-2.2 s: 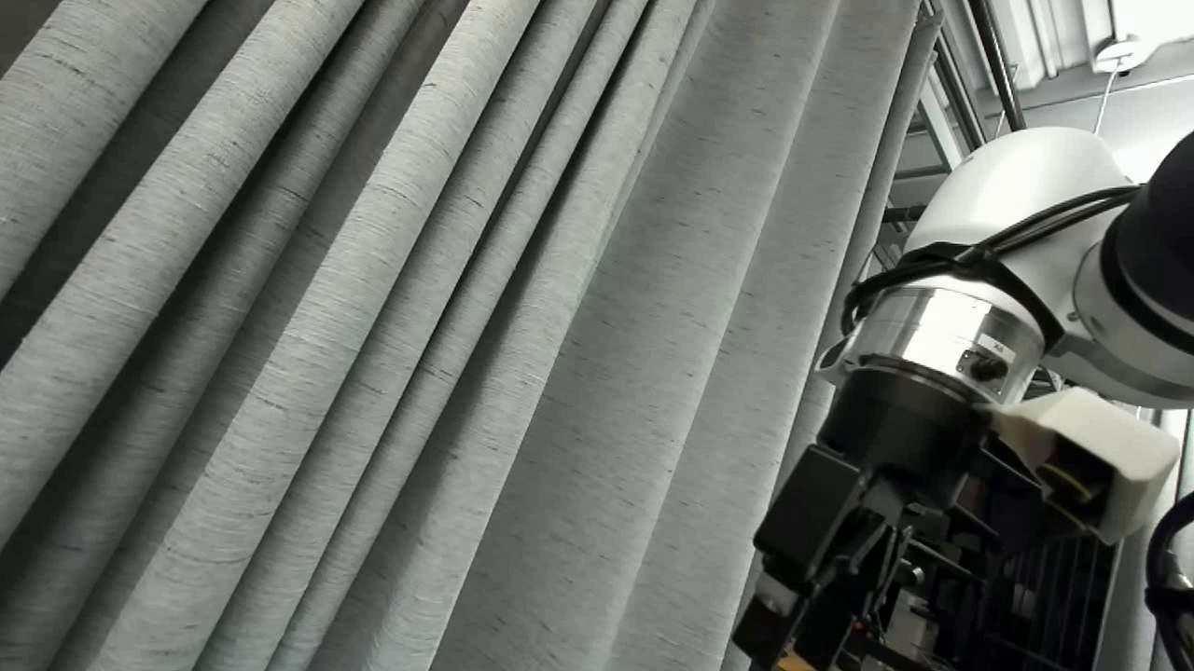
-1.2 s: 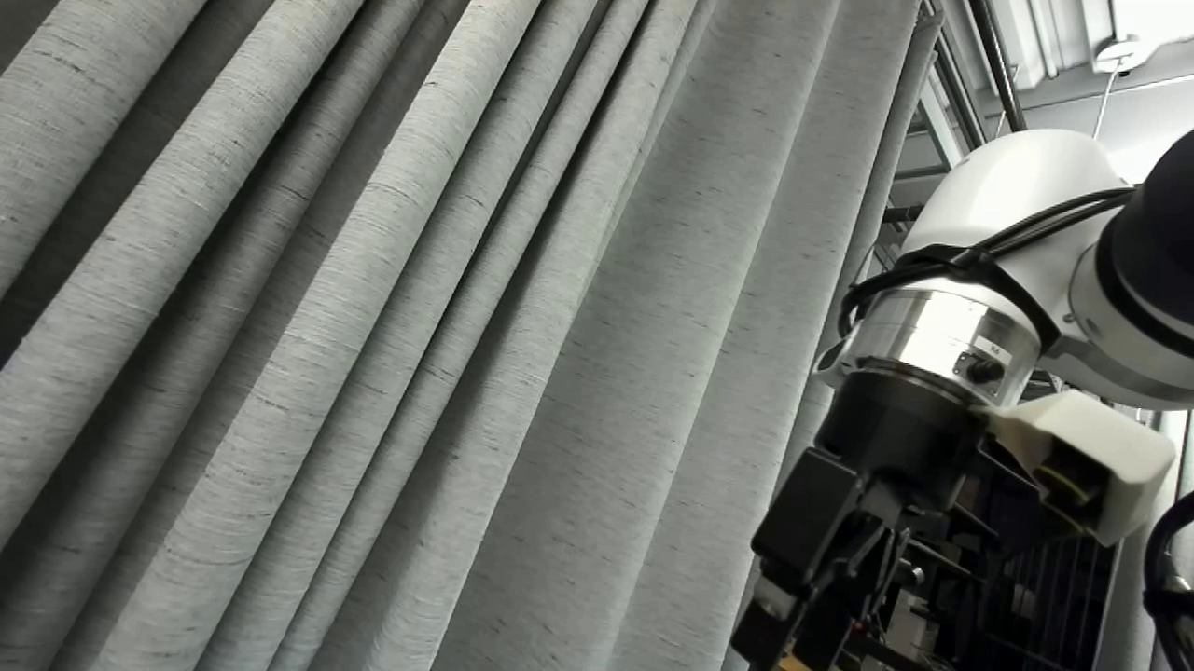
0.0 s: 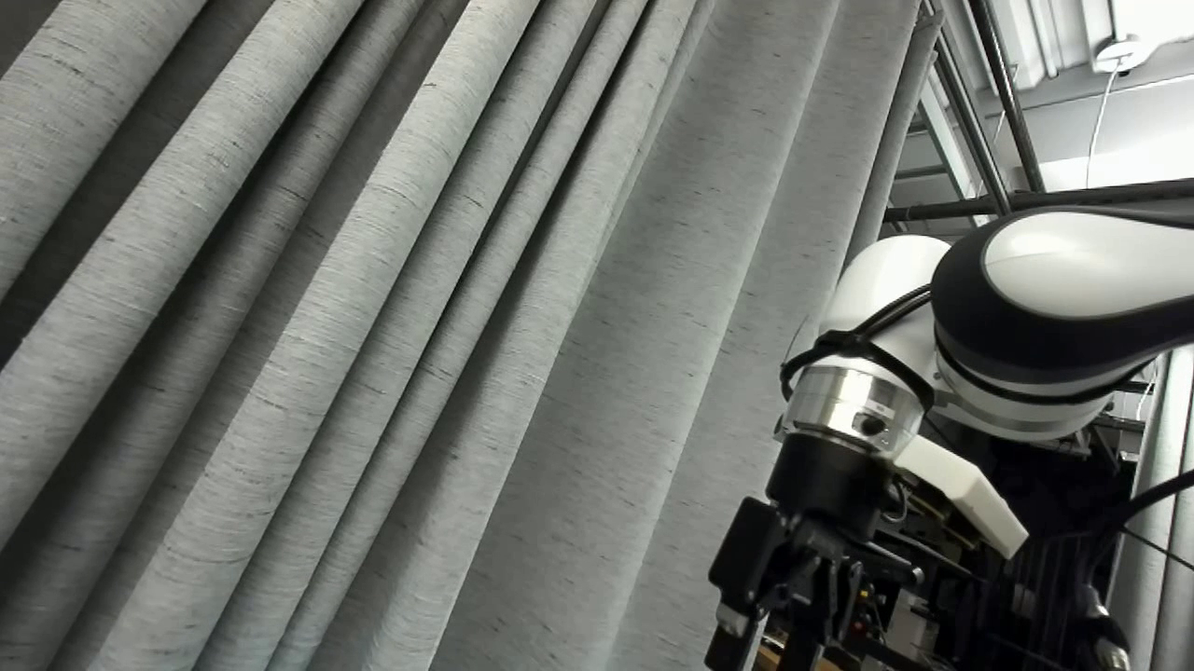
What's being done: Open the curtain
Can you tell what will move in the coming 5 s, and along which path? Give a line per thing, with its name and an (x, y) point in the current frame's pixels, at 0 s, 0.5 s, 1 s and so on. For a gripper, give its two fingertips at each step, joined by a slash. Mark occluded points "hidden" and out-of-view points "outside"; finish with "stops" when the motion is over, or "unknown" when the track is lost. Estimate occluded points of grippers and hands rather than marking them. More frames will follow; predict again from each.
gripper: outside/(724, 669) outside/(724, 669) (804, 653)/(739, 625) (821, 608)/(758, 572) (823, 596)/(761, 559) (834, 610)/(771, 576) (857, 598)/(798, 576) (848, 580)/(797, 565) (847, 584)/(796, 569) (849, 583)/(798, 571) (838, 556)/(794, 551)

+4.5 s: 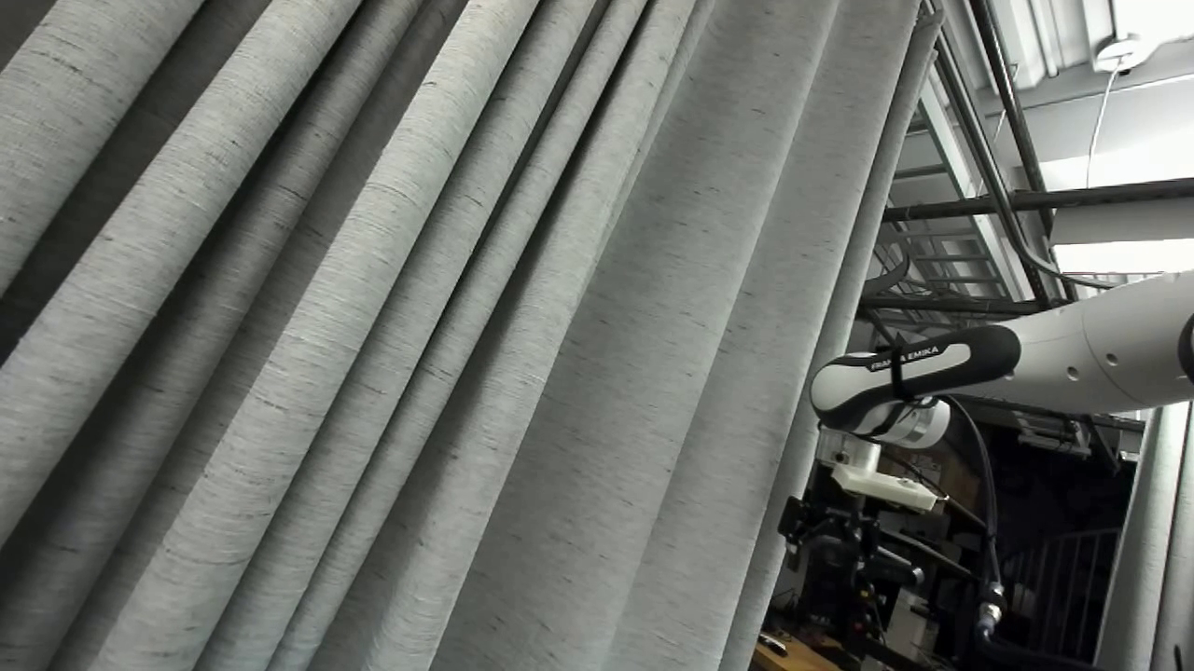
grey curtain: (425, 324) (425, 324) (425, 324) (425, 324) (425, 324) (425, 324) (425, 324) (418, 323) (404, 319) (388, 316) (370, 312)
gripper: (848, 581)/(797, 570) (838, 554)/(794, 550) (829, 544)/(796, 545) (797, 529)/(764, 523) (794, 497)/(760, 490) (802, 482)/(770, 478) (791, 489)/(779, 487) (766, 483)/(766, 483) (712, 454)/(711, 454) (665, 405)/(665, 405) (637, 377)/(637, 377)

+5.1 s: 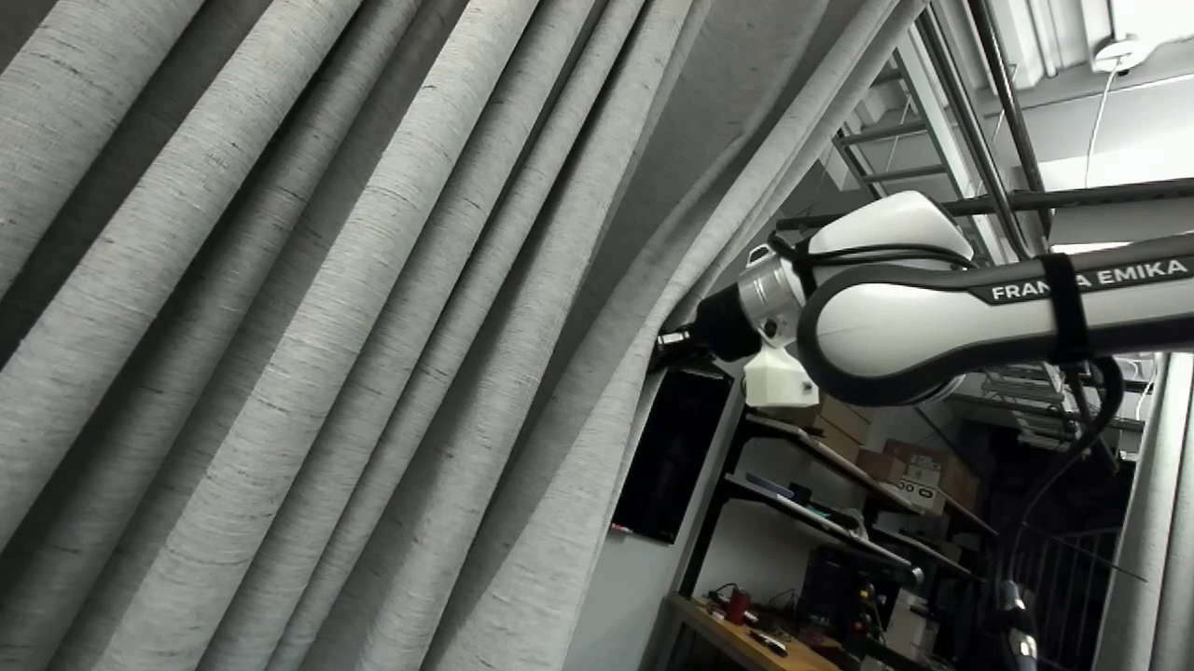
grey curtain: (366, 311) (354, 309) (344, 310) (332, 311) stops
gripper: (630, 373)/(630, 373) (615, 356)/(615, 356) (584, 328)/(583, 328) (538, 268)/(538, 268) (531, 251)/(531, 251) (490, 196)/(490, 196) (449, 116)/(448, 115) (476, 128)/(475, 128) (535, 167)/(534, 167) (555, 179)/(554, 180) (553, 178)/(552, 179)

